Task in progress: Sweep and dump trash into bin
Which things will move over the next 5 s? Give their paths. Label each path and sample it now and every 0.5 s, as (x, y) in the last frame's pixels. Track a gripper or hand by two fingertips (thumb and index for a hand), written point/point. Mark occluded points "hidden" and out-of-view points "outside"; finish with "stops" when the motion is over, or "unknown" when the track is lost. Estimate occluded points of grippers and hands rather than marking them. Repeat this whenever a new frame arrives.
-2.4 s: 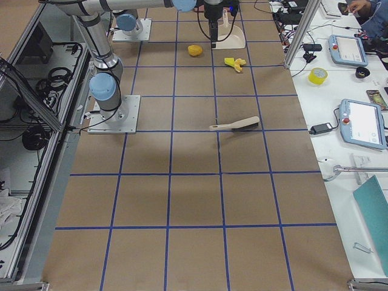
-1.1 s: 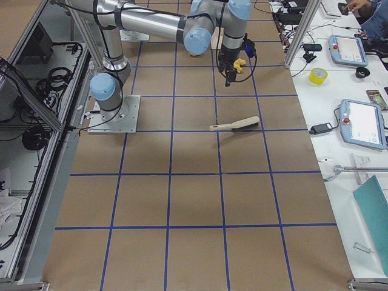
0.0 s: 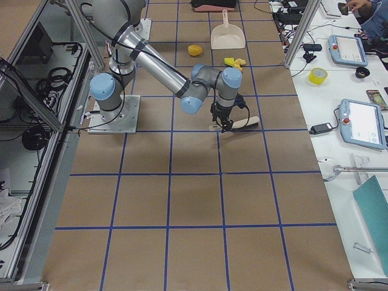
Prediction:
beige hand brush: (238, 124) (237, 120) (236, 104) (234, 86) (231, 69) (227, 54) (224, 42) (222, 36) (216, 36) (203, 43) (191, 50)
yellow sponge piece: (229, 62) (229, 62) (229, 62) (229, 62) (228, 58) (225, 46) (222, 38) (220, 36) stops
golden pastry piece: (239, 64) (239, 64) (239, 64) (239, 64) (237, 59) (232, 46) (229, 38) hidden hidden hidden hidden
robot's left gripper: outside outside outside outside outside outside (232, 3)/(220, 5) (232, 5)/(219, 6) (233, 8)/(220, 9) (235, 11)/(223, 12) (234, 15)/(222, 16)
robot's right gripper: (214, 122)/(222, 132) (217, 127)/(220, 131) (218, 114)/(220, 117) (216, 85)/(218, 88) (209, 69)/(210, 72) (208, 54)/(208, 57) (204, 39)/(205, 42) (203, 31)/(204, 34) (198, 34)/(198, 36) (180, 42)/(180, 44) (168, 42)/(166, 44)

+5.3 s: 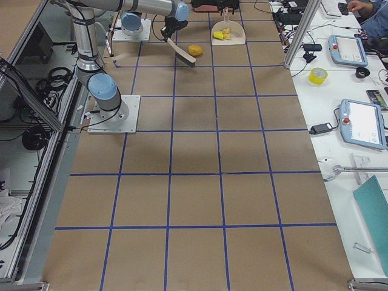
beige hand brush: (183, 54) (184, 53) (185, 53) (186, 52) (186, 52) (189, 49) (194, 44) (196, 42) (199, 41) (201, 40) (214, 63)
beige dustpan: (228, 32) (223, 31) (218, 31) (212, 31) (202, 31) (197, 32) (197, 31) (199, 30) (201, 28) (204, 27) hidden
yellow sponge piece: (218, 35) (215, 35) (213, 36) (208, 36) (198, 37) (193, 37) (193, 36) (195, 35) (197, 33) (199, 32) hidden
golden pastry piece: (226, 33) (223, 33) (220, 33) (216, 33) (205, 33) (200, 34) (199, 33) (200, 31) (200, 29) (201, 27) hidden
round orange bun: (195, 50) (195, 50) (195, 50) (195, 50) (195, 50) (196, 48) (202, 38) (205, 35) (207, 32) (210, 29) hidden
robot's left gripper: (232, 15)/(221, 16) (227, 16)/(223, 16) (224, 14)/(220, 14) (211, 13)/(206, 13) (200, 13)/(196, 13) (196, 14)/(192, 15) (196, 14)/(192, 14) (197, 12)/(193, 13) (199, 10)/(195, 11) (200, 10)/(195, 11) (200, 1)/(196, 2)
robot's right gripper: (168, 40)/(165, 41) (170, 39)/(167, 40) (172, 37)/(169, 39) (173, 38)/(170, 39) (173, 38)/(170, 39) (175, 38)/(173, 40) (176, 34)/(175, 37) (180, 30)/(180, 33) (180, 32)/(181, 35) (184, 38)/(184, 41) (204, 49)/(204, 52)

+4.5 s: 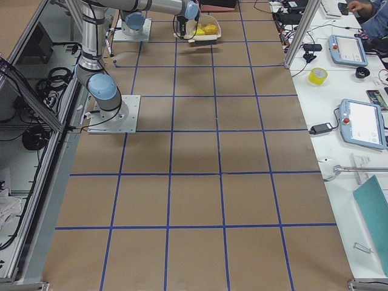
beige hand brush: (201, 39) (213, 62) (226, 84) (239, 107) (239, 113) (238, 119) (237, 124) stops
robot's left gripper: (200, 10)/(195, 11) (200, 2)/(196, 3) outside outside outside outside outside outside outside outside outside
robot's right gripper: (183, 38)/(183, 41) (203, 48)/(203, 51) (218, 75)/(217, 78) (219, 104)/(219, 107) (216, 115)/(216, 118) (215, 117)/(215, 120) (214, 120)/(215, 124) (214, 118)/(216, 128) (218, 114)/(220, 126) (225, 106)/(226, 119) (225, 103)/(227, 116)

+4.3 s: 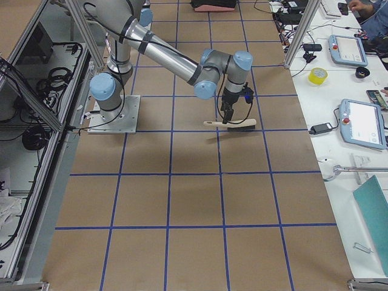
beige dustpan: hidden hidden hidden hidden (242, 16) (238, 26) (234, 31) (231, 34) (228, 36) stops
human hand on the right: (386, 97)/(381, 91) outside outside outside (378, 101)/(372, 93) (376, 100)/(374, 93) (375, 100)/(375, 93) (374, 99)/(374, 92) stops
robot's left gripper: outside outside outside outside outside (235, 15)/(230, 15) (232, 18)/(227, 18) (229, 20)/(225, 20) (230, 20)/(223, 20) (234, 15)/(222, 16) (234, 10)/(222, 12)
robot's right gripper: (224, 109)/(226, 121) (225, 103)/(227, 116) (226, 102)/(227, 115) (233, 88)/(234, 100) (233, 63)/(232, 74) (230, 54)/(229, 65) stops

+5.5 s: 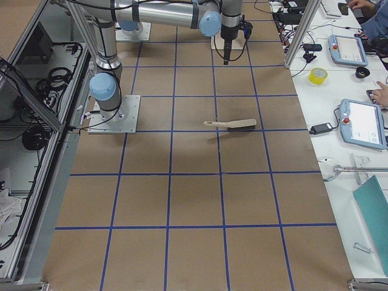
robot's left gripper: (231, 9)/(219, 12) (225, 7)/(216, 10) (220, 4)/(213, 8) (217, 2)/(213, 7) (215, 2)/(212, 7) (215, 2)/(212, 7) outside/(212, 6) outside/(210, 2) stops

